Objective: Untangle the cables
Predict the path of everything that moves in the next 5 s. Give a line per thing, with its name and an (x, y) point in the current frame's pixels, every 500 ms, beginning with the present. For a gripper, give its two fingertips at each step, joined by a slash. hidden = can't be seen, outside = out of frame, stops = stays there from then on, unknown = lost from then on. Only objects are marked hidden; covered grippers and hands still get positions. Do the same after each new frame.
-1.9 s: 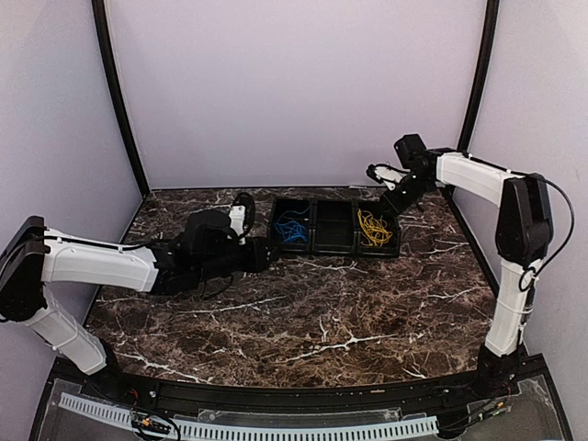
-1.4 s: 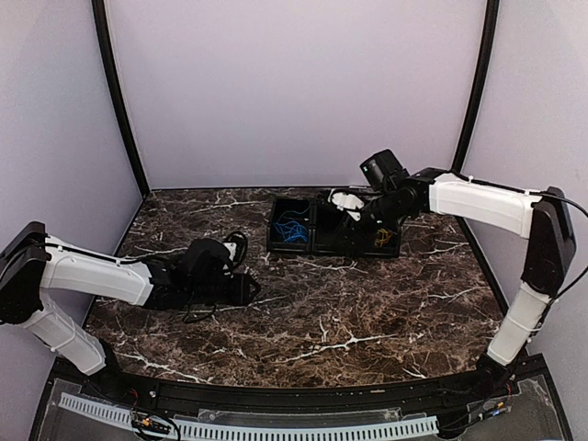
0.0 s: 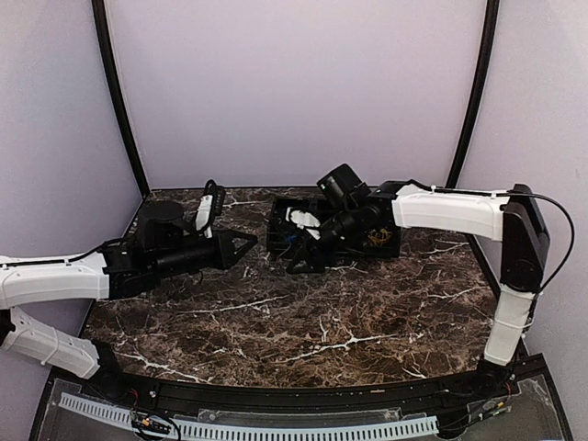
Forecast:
thin grey cable: (274, 266) (281, 241) (287, 252) (289, 235) (290, 210) (341, 187) (323, 196) (336, 202) (335, 199) (342, 184) (408, 87)
thin grey cable: (265, 263) (276, 241) (284, 254) (290, 253) (282, 258) (347, 239) (297, 276) (326, 274) (327, 268) (322, 266) (277, 288)
robot's left gripper: (255, 239)/(255, 239) (261, 221)/(262, 221) (266, 224)/(277, 229) (284, 239)/(290, 240) (284, 245)/(285, 246) (267, 282)/(270, 283) (278, 278)/(293, 287) (319, 263)/(332, 269) (326, 258)/(342, 265) (329, 258)/(330, 258) (275, 283)/(276, 283)
robot's right gripper: (288, 272)/(290, 255) (294, 231)/(295, 202) (283, 240)/(283, 239) (285, 223)/(285, 222) (308, 167)/(308, 167) (340, 109)/(340, 108) (338, 119)/(338, 118) (336, 134)/(335, 133) (337, 133)/(337, 132) (345, 114)/(345, 113) (407, 23)/(408, 22)

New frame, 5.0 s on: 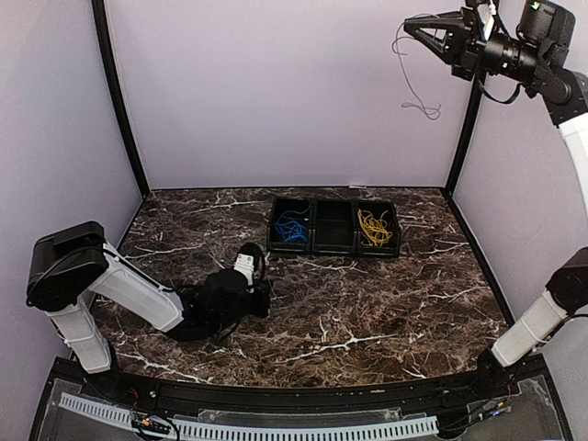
black three-compartment tray: (334, 227) (334, 227) (334, 227) (334, 227) (334, 227) (334, 227) (334, 227) (335, 227) (334, 235) (315, 273) (314, 277)
blue cable bundle: (291, 229) (291, 229) (291, 229) (291, 229) (291, 229) (291, 229) (291, 229) (292, 229) (291, 237) (265, 280) (265, 283)
yellow cable bundle: (374, 230) (374, 230) (374, 230) (374, 230) (374, 230) (374, 230) (374, 230) (375, 231) (377, 239) (364, 276) (361, 275)
thin grey cable: (413, 79) (343, 160) (342, 179) (340, 185) (340, 200) (333, 226) (331, 231) (333, 232) hidden hidden (317, 290)
thin grey cable: (274, 290) (240, 284) (225, 279) (220, 279) (220, 279) (221, 277) (224, 272) (225, 267) (225, 259) (238, 255) (290, 248)
robot's left gripper: (271, 283)/(271, 283) (239, 277)/(239, 277) (219, 272)/(219, 272) (216, 275)/(217, 275) (216, 275)/(217, 275) (218, 274)/(219, 274) (222, 267)/(223, 267) (223, 258)/(224, 258) (223, 240)/(223, 240) (224, 217)/(225, 217) (283, 209)/(284, 209)
robot's right gripper: (405, 26)/(405, 25) (367, 97)/(367, 96) (342, 139)/(342, 139) (342, 141)/(342, 141) (334, 165)/(334, 165) (328, 207)/(329, 206) (340, 223)/(350, 212) (326, 249)/(333, 233) (324, 268)/(326, 257) (306, 306)/(304, 289) (363, 239)/(371, 212)

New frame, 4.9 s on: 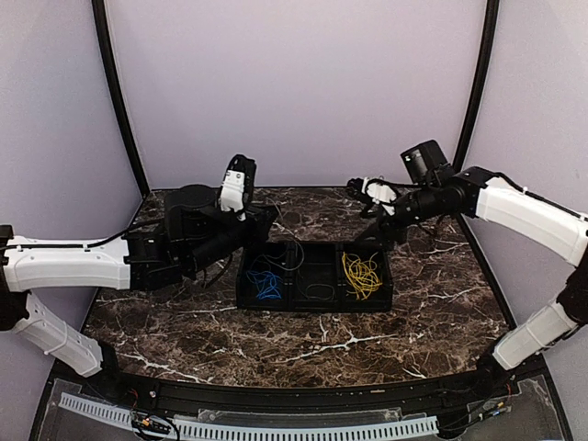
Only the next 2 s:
thin grey cable: (288, 246) (311, 258) (321, 270) (316, 277) (315, 277)
robot's left gripper: (278, 208)/(278, 209) (321, 224)/(321, 224) (317, 240)/(318, 240) (306, 250)/(321, 254) (265, 224)/(290, 229)
robot's right gripper: (356, 242)/(362, 216) (405, 231)/(429, 212) (402, 231)/(424, 211) (403, 230)/(425, 210) (409, 215)/(436, 201)

